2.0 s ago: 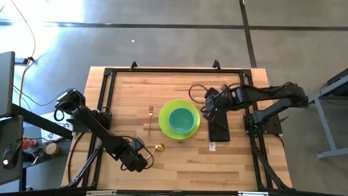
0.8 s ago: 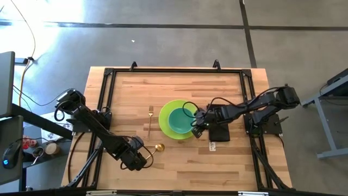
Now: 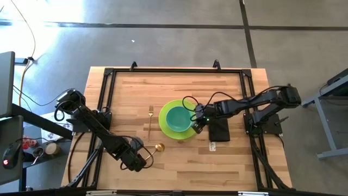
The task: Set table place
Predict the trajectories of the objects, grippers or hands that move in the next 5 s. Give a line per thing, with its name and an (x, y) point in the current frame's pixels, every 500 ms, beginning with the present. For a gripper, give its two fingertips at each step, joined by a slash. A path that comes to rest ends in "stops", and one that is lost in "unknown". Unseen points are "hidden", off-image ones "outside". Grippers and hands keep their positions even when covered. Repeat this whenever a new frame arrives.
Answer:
gold spoon: (151, 156) (151, 156) (151, 155) (153, 147) (157, 117) (163, 100) (172, 90) (172, 92) (172, 92) (173, 91) (173, 90)
robot's left gripper: (136, 155)/(139, 159) (149, 150)/(153, 155) (152, 153)/(155, 157) (158, 150)/(158, 151) (155, 113)/(155, 113) (169, 96)/(169, 96) (174, 92)/(174, 92) stops
robot's right gripper: (195, 122)/(195, 122) (200, 108)/(200, 108) (200, 111)/(200, 111) (200, 110)/(200, 110) (186, 115)/(186, 115) (176, 109)/(176, 109) (176, 107)/(176, 107) (177, 107)/(176, 103) (171, 108)/(170, 104) (181, 102)/(180, 99) (173, 107)/(173, 103)

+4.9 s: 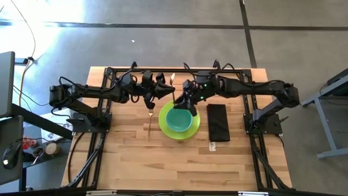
gold spoon: (173, 90) (174, 88) (183, 85) (203, 71) (194, 100) (187, 110) (182, 116) (184, 118) (190, 119) stops
robot's left gripper: (175, 90)/(175, 90) (176, 90)/(176, 90) (178, 92)/(177, 95) (173, 101)/(173, 104) (165, 94)/(165, 97) (155, 87)/(156, 90) stops
robot's right gripper: (174, 106)/(174, 102) (172, 106)/(172, 105) (195, 96)/(195, 96) (217, 81)/(217, 81) (206, 110)/(206, 110) (205, 121)/(205, 121) (198, 119)/(198, 119) (199, 115)/(199, 115) (207, 112)/(207, 112) (205, 116)/(205, 115) (200, 116)/(199, 113)

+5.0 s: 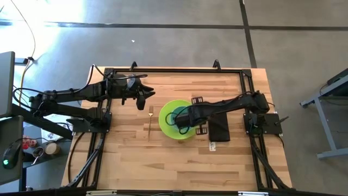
robot's left gripper: (154, 90)/(155, 93) (154, 92)/(155, 95) (153, 93)/(154, 96) (152, 94)/(153, 97) (152, 94)/(153, 97) (152, 94)/(153, 97) (151, 93)/(153, 96) (151, 93)/(153, 96) (151, 98)/(152, 101) (141, 101)/(141, 102) (139, 102)/(139, 102)
robot's right gripper: (200, 116)/(199, 113) (197, 105)/(197, 105) (196, 114)/(196, 114) (191, 106)/(191, 106) (181, 118)/(181, 118) (177, 113)/(177, 113) (177, 108)/(177, 108) (177, 107)/(177, 107) (192, 97)/(192, 97) (224, 94)/(224, 94) (224, 101)/(224, 101)

